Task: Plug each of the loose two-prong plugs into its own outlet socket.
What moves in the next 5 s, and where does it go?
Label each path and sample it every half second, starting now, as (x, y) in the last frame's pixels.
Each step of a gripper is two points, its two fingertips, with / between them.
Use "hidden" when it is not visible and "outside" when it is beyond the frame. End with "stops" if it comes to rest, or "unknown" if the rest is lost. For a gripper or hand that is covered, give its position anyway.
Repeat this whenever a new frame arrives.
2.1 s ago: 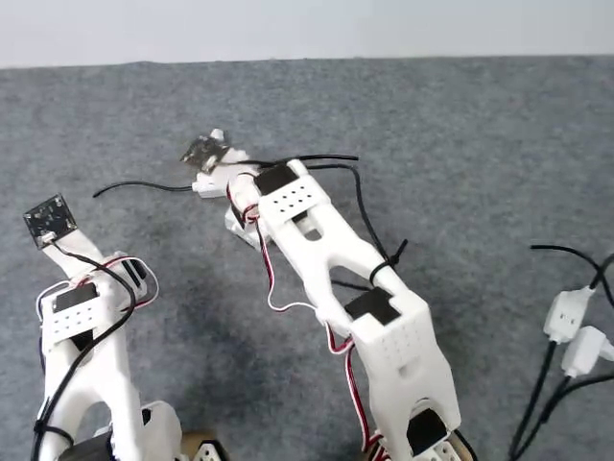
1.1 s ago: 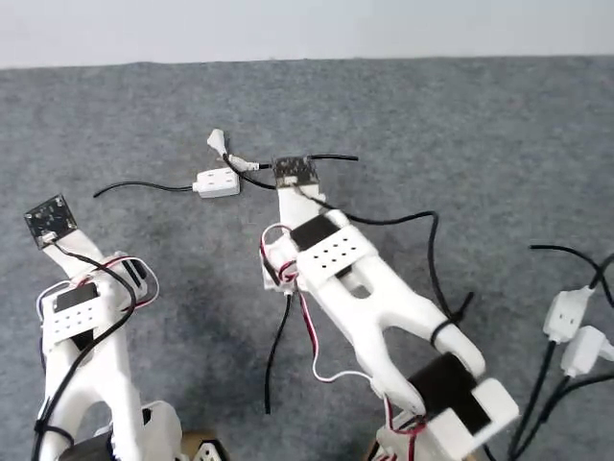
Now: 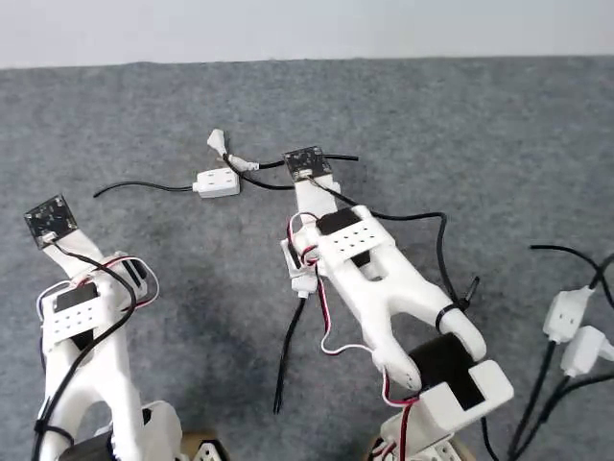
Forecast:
white two-prong plug with black cord: (218, 142) (218, 142) (218, 142) (218, 142) (253, 170) (292, 185) (293, 181) (293, 181) (293, 181) hidden hidden
right gripper: (298, 266)/(319, 256) (300, 230)/(320, 216) (281, 208)/(296, 190) (269, 203)/(279, 186) (289, 192)/(296, 184) (338, 194)/(353, 182) (377, 208)/(404, 188) (357, 201)/(382, 181) (336, 194)/(360, 173) (316, 192)/(339, 171) (296, 194)/(318, 172)

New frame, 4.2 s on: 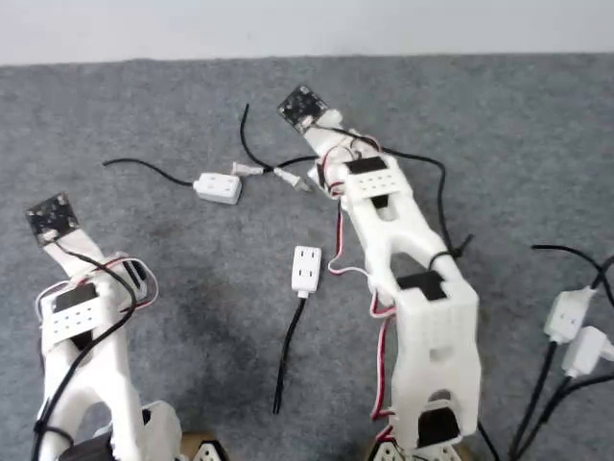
white two-prong plug with black cord: (293, 181) hidden hidden hidden hidden hidden (374, 240) (406, 292) (401, 306) stops
right gripper: (328, 191)/(351, 170) (308, 193)/(330, 171) (288, 194)/(310, 172) (269, 196)/(289, 173) (282, 191)/(297, 175) (296, 185)/(305, 177) (359, 225)/(371, 219) (402, 289)/(415, 286) (400, 303)/(414, 300) (396, 301)/(413, 298) (393, 299)/(414, 294)

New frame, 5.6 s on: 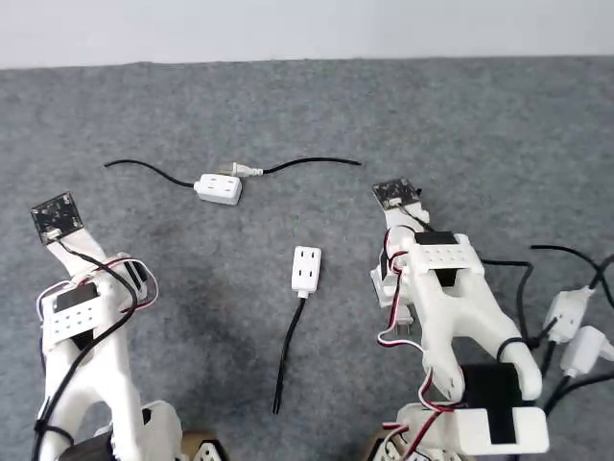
white two-prong plug with black cord: (402, 311) (401, 310) (383, 305) (339, 294) (295, 283) hidden hidden hidden hidden hidden hidden
left gripper: (108, 280)/(126, 272) (116, 282)/(133, 274) (132, 289)/(149, 283) (162, 305)/(179, 305) (193, 320)/(209, 326) (202, 322)/(216, 333) (197, 324)/(212, 333) (187, 321)/(204, 327) (177, 317)/(195, 321) (172, 315)/(192, 318) (170, 313)/(194, 315)
right gripper: (391, 300)/(413, 293) (391, 299)/(409, 294) (375, 300)/(390, 295) (334, 304)/(346, 296) (293, 308)/(303, 298) (279, 310)/(288, 300) (283, 295)/(294, 286) (291, 280)/(302, 272) (299, 266)/(311, 258) stops

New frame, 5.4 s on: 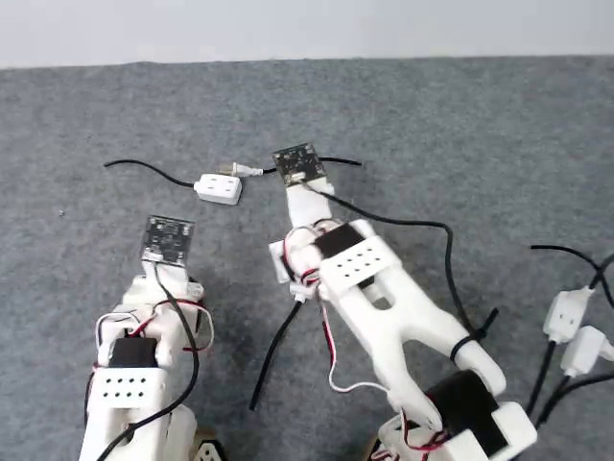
white outlet socket with black cord: (308, 277) (308, 268) (328, 259) (417, 258) (479, 288) (512, 303) stops
white two-prong plug with black cord: hidden hidden (328, 235) (421, 229) (500, 270) (539, 290) stops
left gripper: (168, 312)/(196, 313) (156, 305)/(187, 299) (147, 300)/(180, 288) (148, 295)/(182, 285) (153, 269)/(192, 269) (160, 224)/(193, 235) (172, 186)/(199, 204) (181, 169)/(211, 178) (181, 183)/(209, 191) (185, 214)/(210, 225) (191, 216)/(213, 233)
right gripper: (297, 269)/(312, 264) (300, 262)/(314, 259) (320, 254)/(336, 252) (406, 246)/(423, 248) (453, 278)/(478, 285) (469, 295)/(498, 303) (461, 296)/(491, 301) stops

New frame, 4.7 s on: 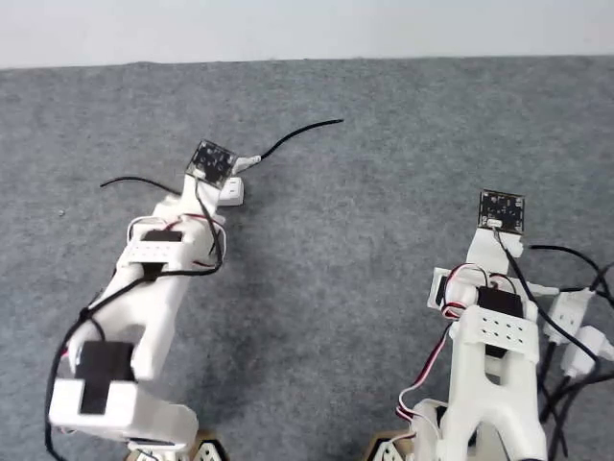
white outlet socket with black cord: (220, 192) (220, 192) (220, 192) (207, 191) (204, 204) (214, 235) (228, 264) (228, 266) (228, 266) (235, 269) (248, 272)
white two-prong plug with black cord: (242, 164) (242, 164) (242, 164) (235, 153) (232, 148) stops
left gripper: (189, 226)/(213, 236) (192, 209)/(213, 230) (195, 192)/(212, 224) (195, 182)/(203, 209) (195, 195)/(205, 221) (204, 231)/(222, 250) (215, 266)/(244, 273) (211, 264)/(266, 274) (196, 262)/(223, 265) (208, 267)/(222, 270) (225, 271)/(237, 274)

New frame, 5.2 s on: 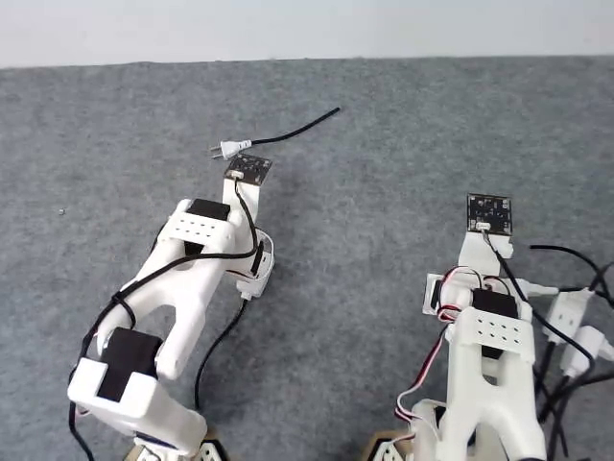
white two-prong plug with black cord: (232, 148) (232, 148) (232, 148) (232, 146) (231, 144) (223, 155) (212, 164) (201, 156) (248, 215) hidden (307, 274)
left gripper: (232, 272)/(244, 276) (169, 239)/(181, 239) (177, 185)/(205, 183) (191, 167)/(224, 171) (205, 148)/(243, 158) (215, 152)/(230, 160) (205, 162)/(220, 168) (194, 155)/(210, 156) (242, 212)/(257, 213) (290, 269)/(314, 272) (298, 280)/(351, 290)
right gripper: (453, 298)/(483, 301) (436, 296)/(464, 296) (436, 299)/(463, 299) (434, 301)/(462, 300) (433, 304)/(461, 302) (433, 304)/(460, 303) (433, 304)/(460, 303) (433, 304)/(460, 303) (433, 304)/(460, 303) (420, 308)/(441, 303) (404, 301)/(418, 290)

